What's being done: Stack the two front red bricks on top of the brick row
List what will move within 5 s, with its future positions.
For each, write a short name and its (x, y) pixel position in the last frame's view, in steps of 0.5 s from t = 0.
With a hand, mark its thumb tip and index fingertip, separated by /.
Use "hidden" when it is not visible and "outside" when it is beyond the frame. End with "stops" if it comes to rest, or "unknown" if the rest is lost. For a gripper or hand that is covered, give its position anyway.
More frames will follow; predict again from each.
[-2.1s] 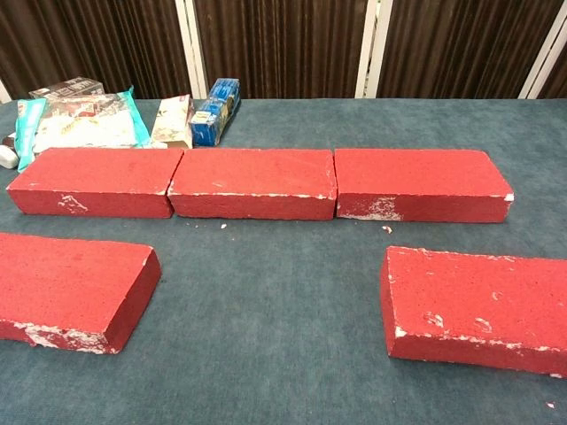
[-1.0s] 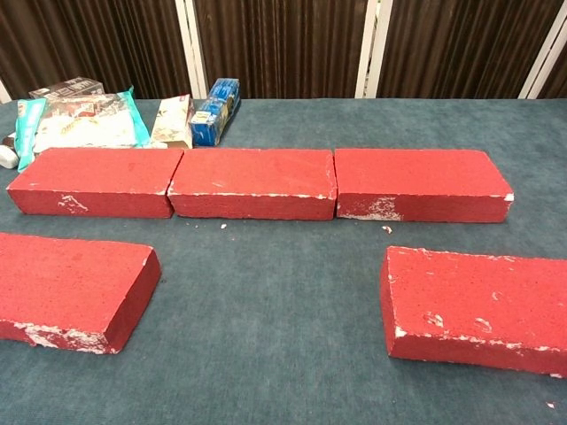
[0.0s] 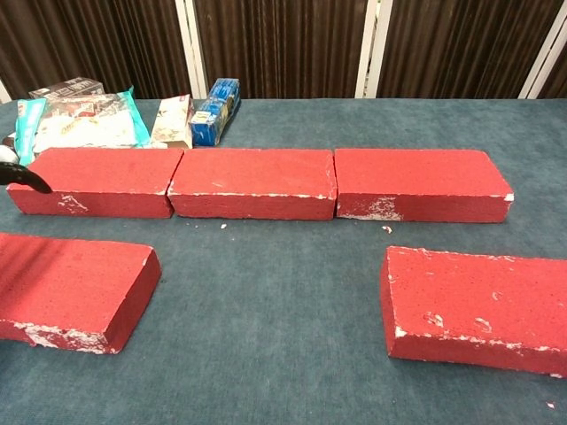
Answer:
red brick with large white patch: (51, 290) (51, 290) (51, 290) (51, 290) (51, 290) (50, 288) (46, 278) (50, 198) (99, 143) (172, 131) (176, 125)
left robot hand: (0, 283)/(51, 191) (5, 312)/(89, 217) (14, 326)/(98, 232) (8, 330)/(91, 239) (4, 333)/(88, 242) (1, 329)/(84, 242) (0, 316)/(74, 232) (3, 229)/(73, 149) (65, 167)/(121, 98) (165, 151)/(196, 94) (171, 142)/(198, 89)

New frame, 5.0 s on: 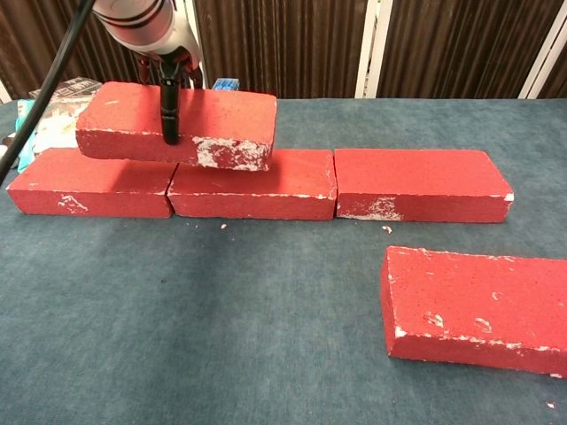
red brick with large white patch: (176, 125) (171, 143) (167, 149) (167, 154) (168, 155) (172, 160) stops
left robot hand: (171, 142)/(198, 89) (165, 158)/(193, 108) (160, 166)/(190, 115) (160, 170)/(190, 120) stops

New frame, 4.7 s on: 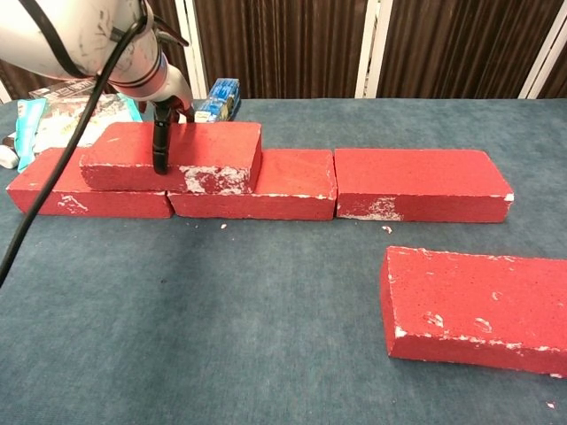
left robot hand: (160, 172)/(190, 123) (160, 172)/(190, 123) (164, 177)/(190, 125) (163, 177)/(190, 123) (171, 153)/(212, 92) outside outside outside outside outside outside
right robot hand: outside outside outside outside outside outside outside (565, 314)/(485, 201) (546, 341)/(453, 219) (539, 356)/(450, 238) (535, 359)/(452, 245)

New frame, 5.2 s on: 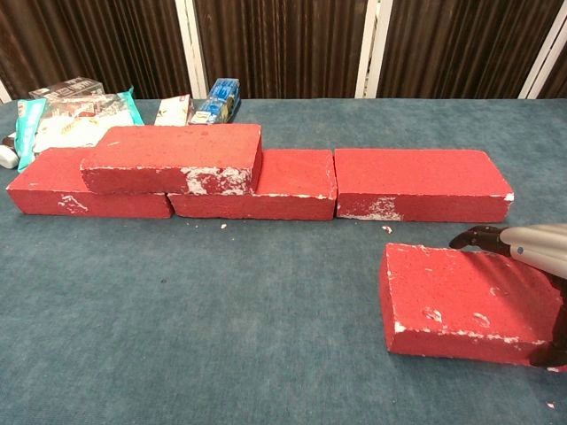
red brick with chipped edges: (487, 305) (483, 297) (475, 282) (454, 230) (415, 148) (383, 148) (362, 157) (348, 159) (344, 156) (340, 157) (338, 159)
right robot hand: (532, 359)/(451, 246) (522, 352)/(447, 235) (510, 333)/(440, 226) (478, 273)/(413, 177) (424, 180)/(370, 105) (390, 175)/(344, 109) (370, 183)/(327, 121) (356, 185)/(316, 124) (351, 182)/(313, 121) (347, 180)/(312, 123) (342, 180)/(307, 122)

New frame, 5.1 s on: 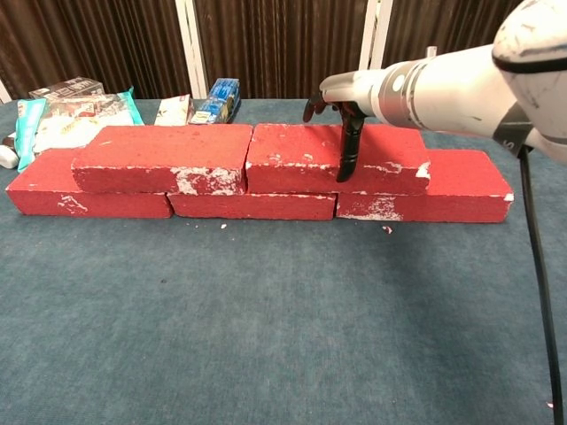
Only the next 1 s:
right robot hand: (341, 180)/(306, 120) (356, 137)/(315, 37) (544, 49)/(558, 0)

